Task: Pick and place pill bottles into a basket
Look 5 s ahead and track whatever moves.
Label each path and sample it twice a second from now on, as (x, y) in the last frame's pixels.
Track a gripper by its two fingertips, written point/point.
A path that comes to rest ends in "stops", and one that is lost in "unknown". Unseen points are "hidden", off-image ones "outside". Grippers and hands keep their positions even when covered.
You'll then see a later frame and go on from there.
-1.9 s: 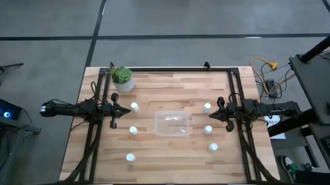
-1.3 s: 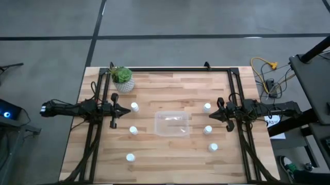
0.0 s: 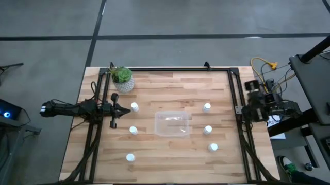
robot's right gripper: (255, 95)/(255, 95) (268, 84)/(268, 84) (232, 88)/(232, 88) (226, 105)/(226, 105) (226, 121)/(226, 121) (224, 143)/(224, 143) (223, 147)/(223, 147) (215, 150)/(215, 150) (214, 148)/(214, 148) stops

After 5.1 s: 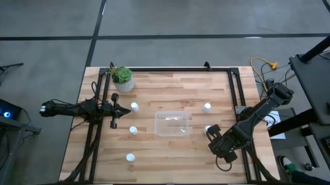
robot's right gripper: (215, 147)/(215, 147) (215, 147)/(215, 147) (216, 149)/(213, 145) (217, 151)/(212, 143) (216, 152)/(211, 144) (216, 151)/(212, 143) (215, 152)/(211, 144) (215, 152)/(211, 144) (214, 151)/(211, 145) (212, 152)/(209, 147) (204, 141)/(202, 136)

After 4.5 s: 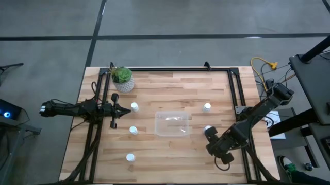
robot's right gripper: (212, 152)/(209, 147) (204, 141)/(202, 136) (193, 124)/(191, 119) (184, 121)/(182, 117) (182, 120)/(179, 116) (183, 120)/(181, 116) (184, 121)/(181, 116) (184, 120)/(181, 115) stops

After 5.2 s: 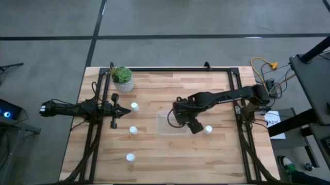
robot's right gripper: (187, 124)/(183, 118) (200, 134)/(197, 127) (208, 133)/(205, 126) (209, 132)/(207, 126) (209, 132)/(207, 126) (209, 132)/(206, 125) (210, 133)/(207, 124) (209, 133)/(206, 125) (208, 132)/(206, 127) (208, 131)/(206, 127) (201, 127)/(200, 122)

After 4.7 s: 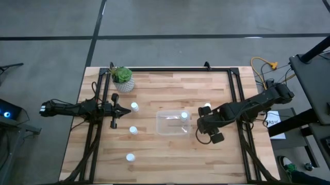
robot's right gripper: (205, 131)/(203, 126) (198, 124)/(196, 119) (188, 125)/(186, 120) (184, 127)/(182, 123) (186, 128)/(184, 124) (186, 128)/(183, 124) (186, 129)/(183, 124) (186, 129)/(183, 124) (187, 128)/(184, 123) (190, 127)/(187, 121) (194, 125)/(192, 118)

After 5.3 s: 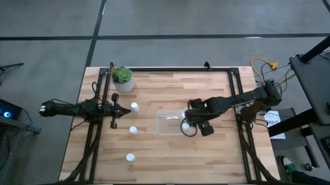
robot's right gripper: (198, 123)/(195, 117) (207, 117)/(205, 111) (208, 113)/(207, 106) (209, 112)/(207, 102) (207, 111)/(205, 102) (208, 111)/(206, 103) (207, 110)/(206, 103) (205, 109)/(204, 104) (206, 108)/(205, 104) (197, 106)/(196, 102) (185, 114)/(184, 110)

